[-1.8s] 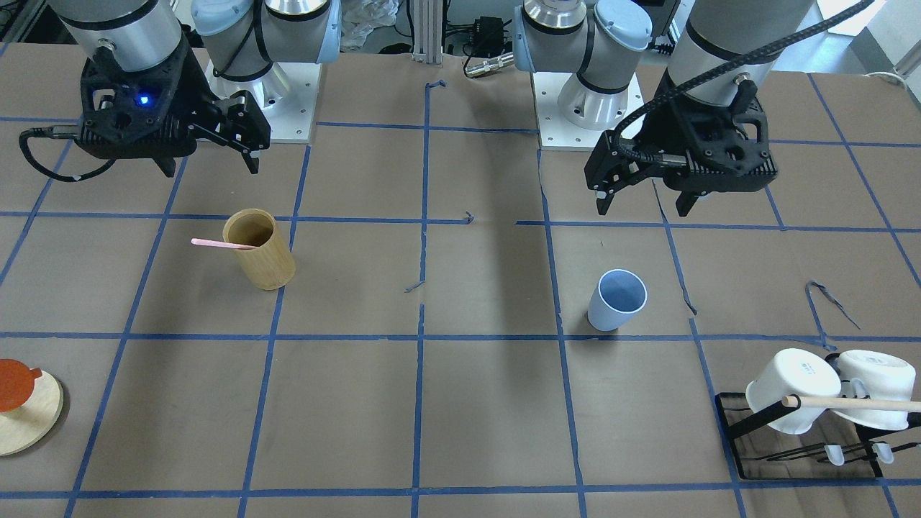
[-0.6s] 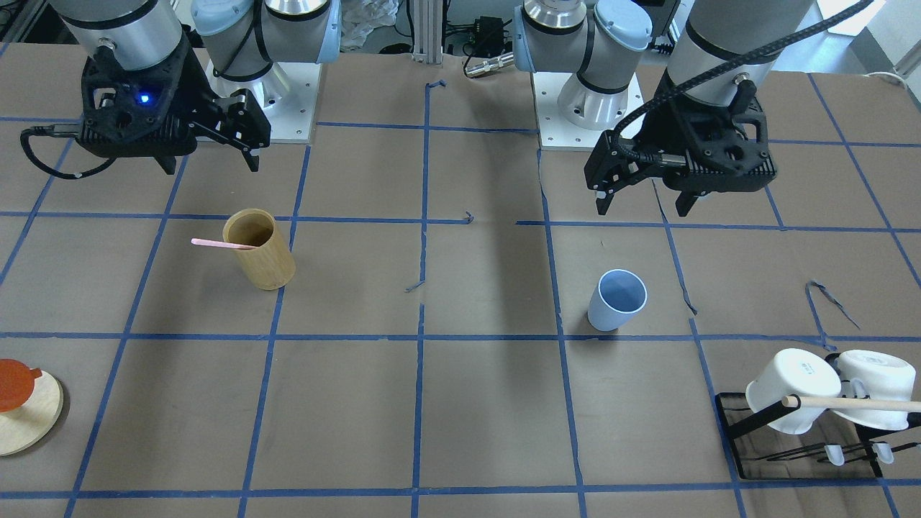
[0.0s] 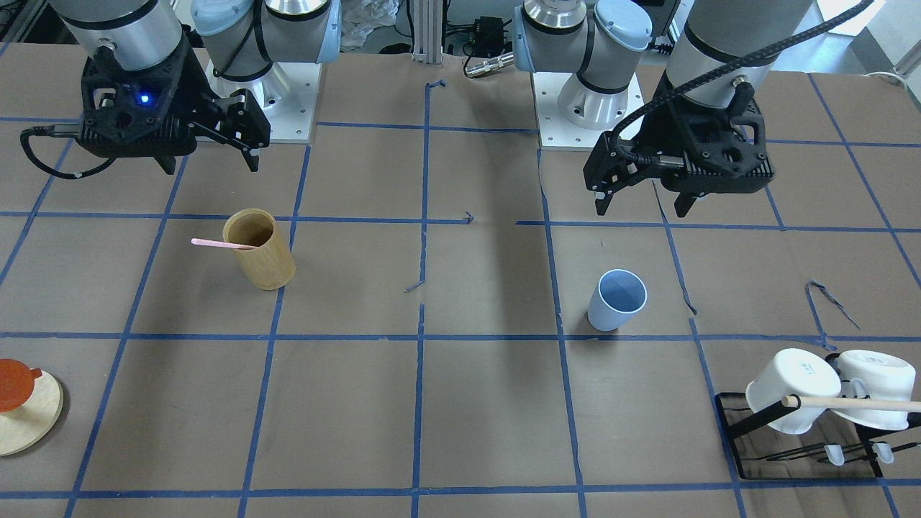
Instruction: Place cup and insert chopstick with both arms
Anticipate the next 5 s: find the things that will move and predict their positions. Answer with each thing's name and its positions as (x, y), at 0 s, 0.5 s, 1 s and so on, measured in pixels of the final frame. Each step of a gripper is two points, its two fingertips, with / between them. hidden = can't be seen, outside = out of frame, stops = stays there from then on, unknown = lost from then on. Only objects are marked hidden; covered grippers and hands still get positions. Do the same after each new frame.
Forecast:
robot's left gripper: (674, 212)/(602, 211) (672, 213)/(601, 212) (671, 214)/(600, 213) (670, 216)/(599, 214) (671, 216)/(599, 215) (672, 222)/(602, 218) (698, 272)/(635, 266) (686, 293)/(629, 289) (683, 294)/(628, 291) (671, 301)/(622, 298) (642, 307)/(628, 306)
robot's right gripper: (254, 167)/(177, 169) (253, 167)/(177, 169) (253, 166)/(176, 168) (254, 164)/(178, 166) (254, 164)/(178, 166) (251, 195)/(178, 197) (246, 236)/(180, 234) (246, 239)/(186, 231) (223, 246)/(179, 237) (217, 246)/(194, 241) (220, 248)/(198, 244)

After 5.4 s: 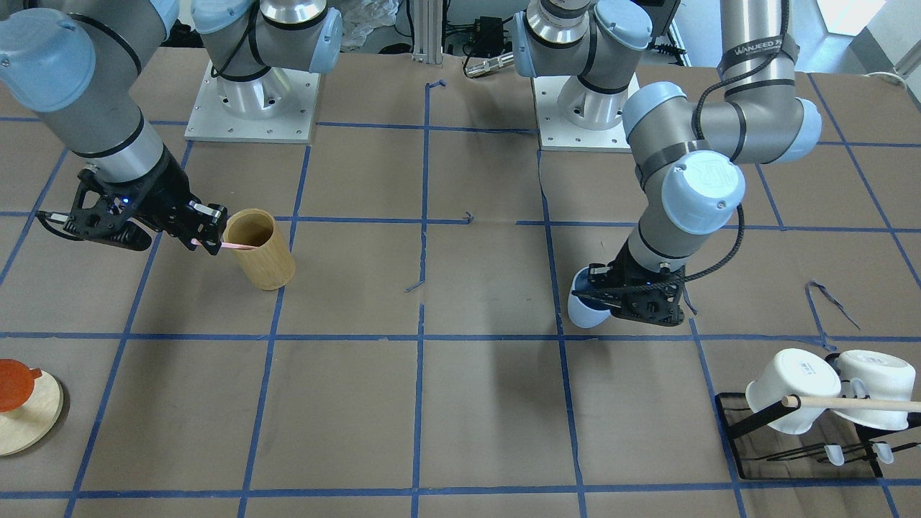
light blue cup: (594, 296) (523, 293) (451, 290) (426, 299) (423, 313) stops
pink chopstick: (230, 245) (230, 243) (229, 242) (216, 236) (196, 228) (232, 232) (299, 247) (366, 262) (410, 270) (415, 274) (411, 281)
robot's left gripper: (615, 302)/(612, 302) (507, 275)/(504, 275) (456, 282)/(453, 282) (447, 306)/(444, 306) (447, 311)/(441, 311) (465, 304)/(434, 304) (557, 286)/(510, 285) (634, 237)/(575, 235) (651, 218)/(587, 216) (660, 215)/(589, 212) (671, 210)/(601, 209)
robot's right gripper: (217, 249)/(197, 245) (211, 249)/(205, 247) (202, 246)/(197, 245) (182, 236)/(176, 235) (149, 221)/(142, 220) (158, 213)/(152, 212) (245, 227)/(238, 226) (345, 239)/(338, 238) (399, 248)/(393, 246) (410, 253)/(404, 251) (402, 256)/(396, 254)

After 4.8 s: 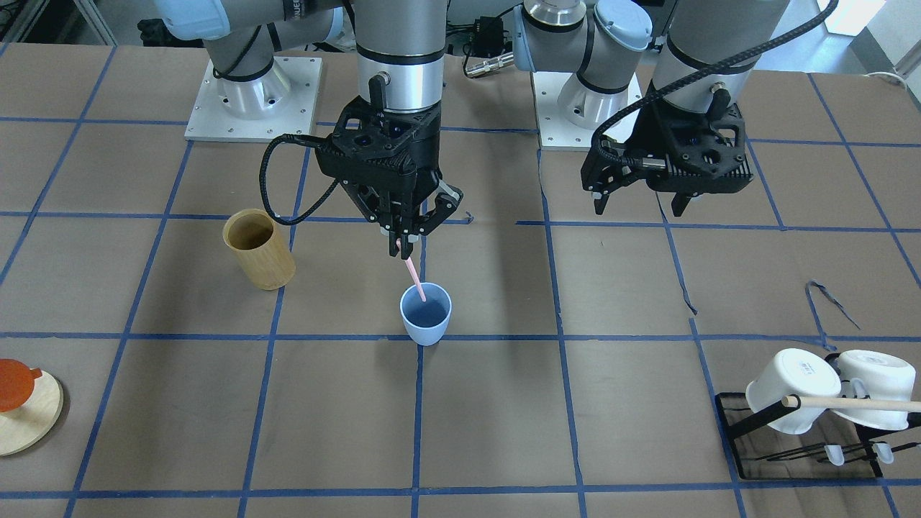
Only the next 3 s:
pink chopstick: (414, 276) (407, 288) (401, 299) (397, 308) stops
robot's right gripper: (404, 255)/(398, 253) (403, 257)/(396, 254) (416, 261)/(383, 249) (420, 255)/(358, 238) (373, 228)/(300, 220) (295, 179)/(220, 177) (259, 141)/(182, 144)

